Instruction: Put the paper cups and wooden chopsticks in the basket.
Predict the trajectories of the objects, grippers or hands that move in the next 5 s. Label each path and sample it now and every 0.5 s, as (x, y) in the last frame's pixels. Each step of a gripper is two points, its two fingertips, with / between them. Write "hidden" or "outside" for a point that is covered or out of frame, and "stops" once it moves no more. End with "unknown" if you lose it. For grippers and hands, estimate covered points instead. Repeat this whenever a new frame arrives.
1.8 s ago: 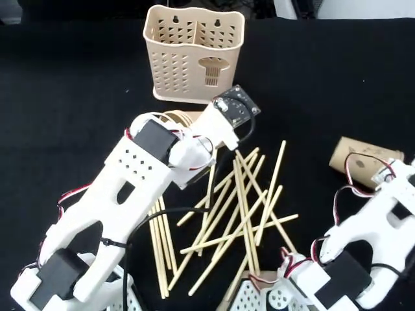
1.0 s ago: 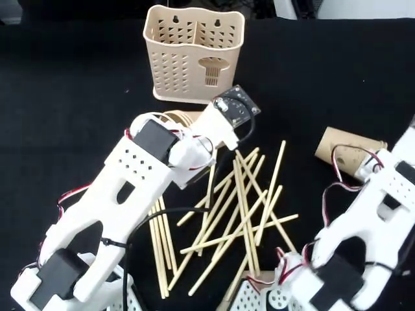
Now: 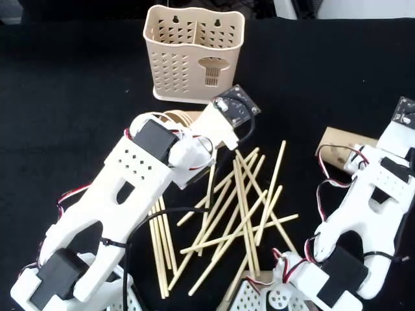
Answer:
brown paper cup: (352, 154) (347, 161) (342, 169) (337, 176) (332, 181) (327, 186) (323, 187) (326, 177) (324, 179) (330, 180) (327, 177)
stack of brown paper cups: (187, 133) (187, 133) (187, 133) (187, 133) (187, 133) (187, 134) (187, 134) (187, 134) (170, 126) stops
left gripper: (183, 133)/(205, 155) (183, 133)/(205, 155) (183, 133)/(205, 155) (183, 133)/(205, 155) (183, 133)/(205, 156) (183, 134)/(204, 156) (183, 134)/(204, 157) (183, 134)/(204, 157) (165, 126)/(188, 146) stops
right gripper: (359, 168)/(369, 172) (351, 166)/(362, 169) (343, 164)/(354, 166) (335, 162)/(347, 163) (329, 177)/(341, 178) (324, 192)/(334, 193) (320, 201)/(331, 202) (326, 193)/(335, 194) (313, 201)/(324, 201) (306, 203)/(318, 203) (301, 191)/(319, 193)

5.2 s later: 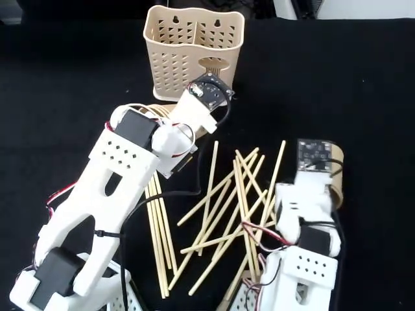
brown paper cup: (326, 176) (335, 176) (336, 174) (350, 179) (347, 175) (328, 163) (309, 150) (305, 154) (307, 158) (309, 158) (310, 157)
stack of brown paper cups: (170, 126) (170, 126) (170, 126) (170, 126) (166, 128) (160, 132) (153, 136) (153, 136) (152, 136) (152, 136) (143, 141)
left gripper: (165, 126)/(188, 146) (165, 126)/(188, 146) (165, 126)/(188, 146) (165, 126)/(188, 146) (160, 131)/(184, 151) (152, 138)/(178, 158) (144, 145)/(172, 165) (143, 145)/(171, 164) (143, 145)/(171, 164) (143, 146)/(171, 164) (134, 148)/(164, 164)
right gripper: (299, 186)/(319, 189) (313, 181)/(332, 188) (316, 178)/(330, 183) (324, 177)/(334, 181) (325, 170)/(333, 173) (318, 158)/(325, 159) (311, 146)/(318, 145) (307, 150)/(314, 147) (302, 156)/(313, 152) (301, 149)/(315, 143) (289, 145)/(302, 139)

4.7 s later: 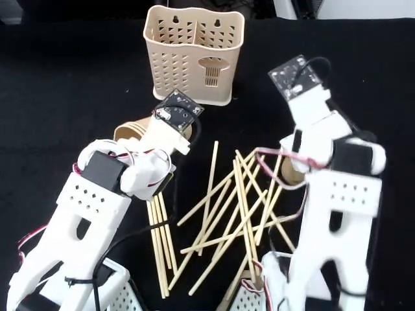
stack of brown paper cups: (152, 137) (137, 144) (139, 154) (167, 169) (181, 178) (183, 182) (181, 182) (178, 181) (177, 180) (182, 178) (192, 178)
left gripper: (143, 146)/(171, 165) (129, 150)/(159, 164) (130, 158)/(164, 172) (154, 170)/(194, 191) (160, 175)/(209, 199) (139, 173)/(196, 191) (118, 178)/(171, 189) (104, 188)/(146, 195) (92, 196)/(127, 199) (93, 197)/(128, 193) (91, 197)/(127, 190)
right gripper: (303, 142)/(316, 136) (279, 146)/(293, 141) (266, 150)/(278, 145) (267, 152)/(279, 149) (267, 153)/(279, 150) (264, 159)/(276, 156) (243, 176)/(255, 170) (212, 196)/(223, 188) (188, 210)/(197, 202) (194, 199)/(200, 194) (209, 179)/(214, 174)

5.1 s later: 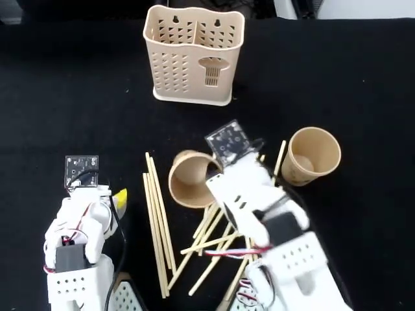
stack of brown paper cups: (194, 178) (219, 157) (287, 135) (319, 130) (314, 137) (314, 148) stops
right gripper: (211, 175)/(217, 170) (241, 157)/(248, 154) (309, 130)/(317, 128) (341, 127)/(349, 128) (335, 133)/(342, 134) (335, 136)/(345, 137) (323, 143)/(334, 144) (330, 140)/(341, 141) (304, 177)/(315, 174) (282, 203)/(293, 199) (268, 210)/(280, 204)

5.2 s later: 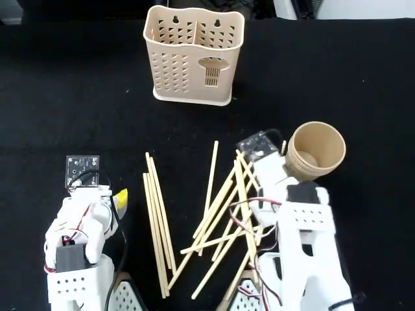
pile of wooden chopsticks: (235, 216) (235, 216) (235, 216) (234, 216) (229, 216) (228, 216) (227, 216) (222, 212) (218, 210) (223, 215) (225, 218)
right gripper: (264, 209)/(276, 203) (281, 209)/(294, 203) (279, 219)/(292, 213) (270, 219)/(283, 213) (254, 214)/(266, 206) (247, 202)/(259, 194) (250, 204)/(262, 197) (240, 201)/(251, 194) (228, 195)/(239, 187) (230, 195)/(241, 188) (245, 206)/(255, 197)

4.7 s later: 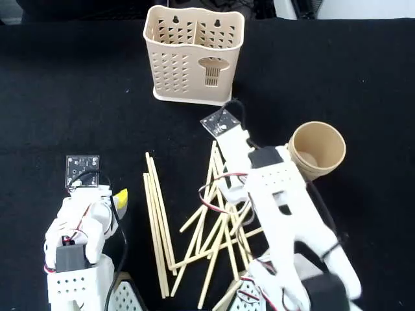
brown paper cup: (311, 156) (311, 156) (311, 156) (310, 156) (307, 154) (302, 152) (310, 155) stops
stack of brown paper cups: (314, 151) (314, 151) (314, 151) (314, 151) (310, 148) (304, 144) (313, 150) stops
right gripper: (231, 196)/(243, 188) (254, 212)/(264, 204) (277, 229)/(286, 219) (275, 238)/(283, 228) (257, 238)/(265, 228) (243, 236)/(251, 226) (237, 227)/(244, 217) (238, 229)/(245, 219) (259, 224)/(267, 215) (261, 221)/(270, 212) (261, 219)/(270, 210)

